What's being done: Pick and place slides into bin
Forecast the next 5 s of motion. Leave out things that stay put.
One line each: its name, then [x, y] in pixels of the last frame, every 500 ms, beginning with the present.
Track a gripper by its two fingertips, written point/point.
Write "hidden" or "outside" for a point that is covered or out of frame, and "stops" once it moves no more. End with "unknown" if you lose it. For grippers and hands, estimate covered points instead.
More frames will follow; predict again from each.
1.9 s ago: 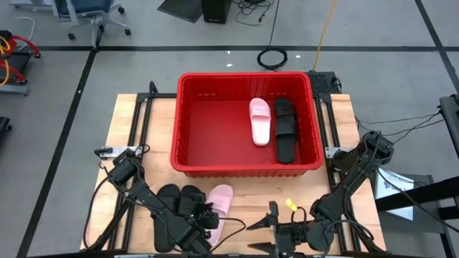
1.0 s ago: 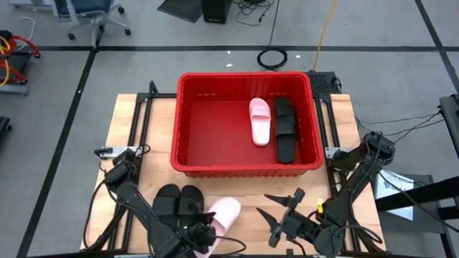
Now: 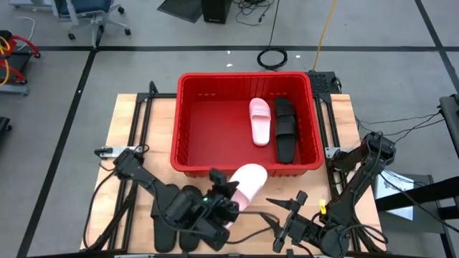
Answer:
pink slide sandal: [242, 196] [249, 179] [257, 181] [253, 185] [251, 188] [252, 190] [256, 183] [267, 165] [278, 140] [283, 113] [273, 109]
robot's left gripper: [237, 182]/[237, 182] [245, 166]/[245, 166] [251, 166]/[251, 167] [248, 176]/[248, 176] [248, 182]/[248, 183] [249, 186]/[249, 188] [240, 182]/[241, 193] [212, 160]/[214, 172] [190, 120]/[194, 133] [178, 87]/[182, 100] [186, 73]/[189, 85]
robot's right gripper: [260, 212]/[266, 199] [258, 197]/[266, 186] [255, 186]/[263, 176] [252, 179]/[260, 170] [255, 176]/[258, 173] [257, 177]/[257, 177] [258, 177]/[258, 177] [269, 162]/[269, 161] [289, 125]/[289, 125] [294, 95]/[295, 95] [277, 91]/[277, 91]

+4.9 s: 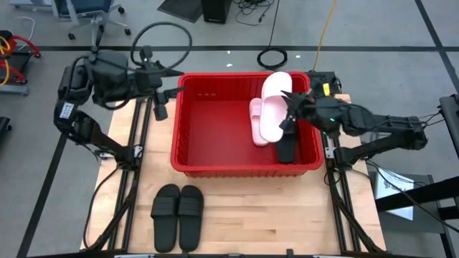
pink slide sandal: [275, 107] [266, 118] [263, 128] [265, 135] [263, 138] stops
robot's left gripper: [185, 74]/[188, 86] [197, 69]/[199, 80] [198, 74]/[201, 84] [196, 80]/[199, 89] [196, 80]/[199, 88] [198, 82]/[201, 91] [198, 82]/[201, 91] [198, 83]/[200, 92] [198, 84]/[200, 93] [197, 86]/[199, 96] [189, 105]/[190, 115]
robot's right gripper: [281, 90]/[282, 90] [267, 100]/[267, 100] [264, 112]/[264, 112] [266, 120]/[266, 120] [262, 123]/[262, 123] [261, 122]/[261, 122] [261, 126]/[262, 123] [263, 129]/[265, 121] [266, 130]/[268, 122] [265, 124]/[268, 116] [263, 126]/[265, 117]

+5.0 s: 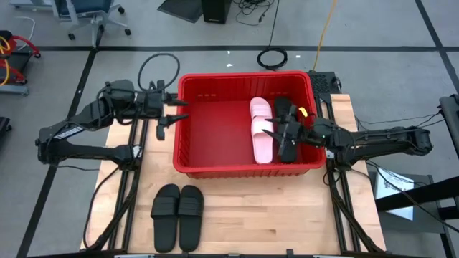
robot's left gripper: [189, 105]/[190, 115] [188, 148]/[183, 160] [186, 199]/[178, 208] [193, 214]/[189, 224] [182, 228]/[179, 237] [172, 220]/[170, 229] [165, 204]/[165, 212] [166, 195]/[167, 202] [167, 197]/[167, 198] [166, 198]/[166, 198] [168, 203]/[168, 203]
robot's right gripper: [263, 126]/[265, 117] [266, 146]/[267, 136] [274, 165]/[273, 154] [276, 181]/[274, 170] [277, 184]/[274, 174] stops

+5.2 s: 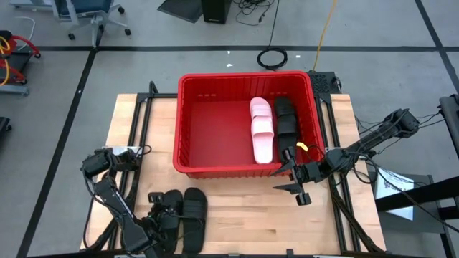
black slide sandal: [169, 223] [173, 229] [184, 231] [193, 210] [202, 188] [212, 166] [222, 140] [233, 115] [234, 110] [234, 115] [235, 116]
robot's left gripper: [168, 205]/[168, 205] [172, 210]/[172, 210] [184, 214]/[184, 215] [198, 206]/[198, 208] [210, 183]/[209, 184] [217, 141]/[217, 142] [228, 104]/[228, 106] [234, 92]/[234, 93] [229, 92]/[229, 93] [228, 95]/[228, 96] [234, 102]/[234, 103]
robot's right gripper: [275, 186]/[271, 175] [274, 185]/[271, 175] [274, 185]/[271, 175] [274, 185]/[271, 175] [274, 185]/[271, 175] [272, 180]/[270, 170] [271, 151]/[274, 142] [290, 125]/[297, 118] [302, 114]/[310, 109] [304, 110]/[311, 105] [304, 109]/[312, 104]

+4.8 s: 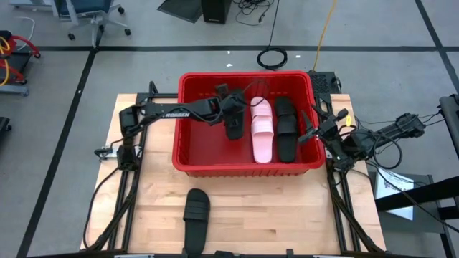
black slide sandal: [235, 115] [237, 118] [237, 121] [239, 120] [240, 123] stops
robot's left gripper: [232, 98]/[232, 100] [236, 107]/[236, 108] [235, 106]/[235, 108] [236, 105]/[237, 107] [237, 105]/[240, 113] [237, 107]/[239, 116] [235, 100]/[239, 110] [231, 101]/[235, 111] [221, 113]/[225, 124] [215, 151]/[218, 164] [203, 190]/[205, 204]
robot's right gripper: [304, 109]/[312, 104] [303, 109]/[311, 104] [303, 109]/[311, 104] [302, 110]/[310, 105] [301, 110]/[309, 105] [301, 110]/[309, 105] [299, 112]/[307, 106] [287, 121]/[294, 115] [278, 142]/[281, 133] [288, 164]/[287, 154] [281, 178]/[279, 167]

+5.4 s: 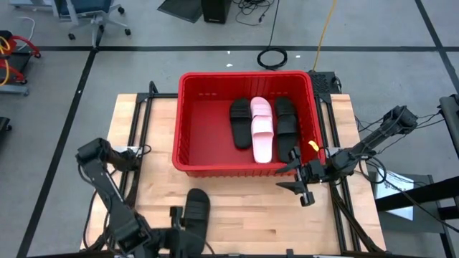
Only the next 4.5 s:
black slide sandal: [196, 221] [196, 221] [196, 221] [198, 218] [201, 213] [204, 212] [210, 223] [217, 233] [225, 245] [224, 244]
robot's left gripper: [199, 226]/[198, 240] [203, 228]/[202, 241] [200, 216]/[199, 228] [195, 202]/[196, 213] [200, 194]/[202, 205] [200, 199]/[200, 201] [200, 200]/[200, 201] [213, 211]/[213, 212] [227, 232]/[227, 234] [227, 231]/[227, 232]

